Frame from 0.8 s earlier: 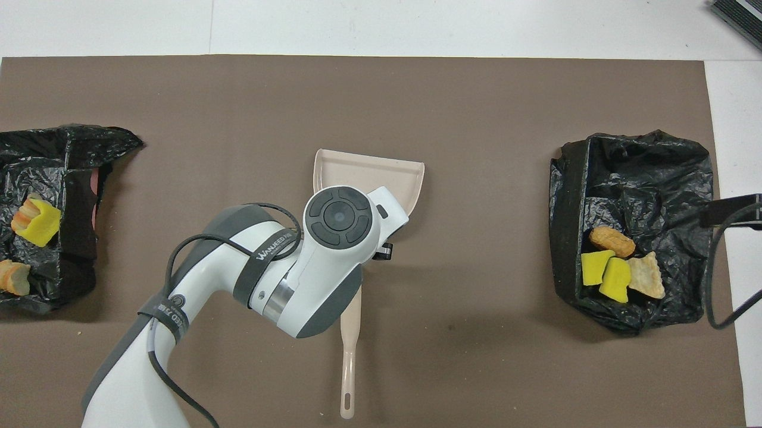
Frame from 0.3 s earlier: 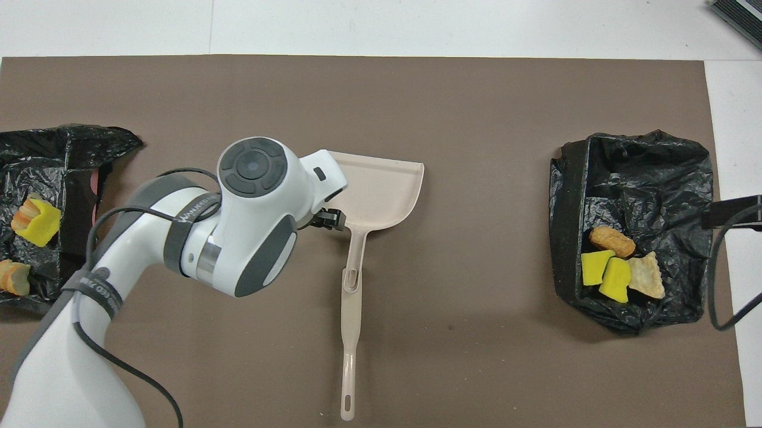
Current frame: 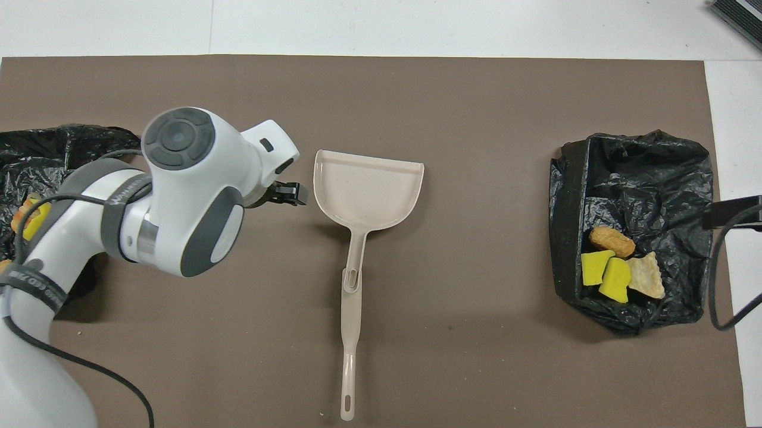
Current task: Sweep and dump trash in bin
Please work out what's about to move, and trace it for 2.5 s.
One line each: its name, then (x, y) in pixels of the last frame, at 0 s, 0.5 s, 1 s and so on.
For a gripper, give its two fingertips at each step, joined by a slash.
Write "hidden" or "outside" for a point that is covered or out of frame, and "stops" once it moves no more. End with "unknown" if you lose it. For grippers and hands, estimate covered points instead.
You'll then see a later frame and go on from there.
robot's left gripper: (292, 197)/(245, 192) (204, 168)/(152, 166) (122, 173)/(65, 179) (68, 195)/(6, 201) (52, 213)/outside (54, 215)/outside

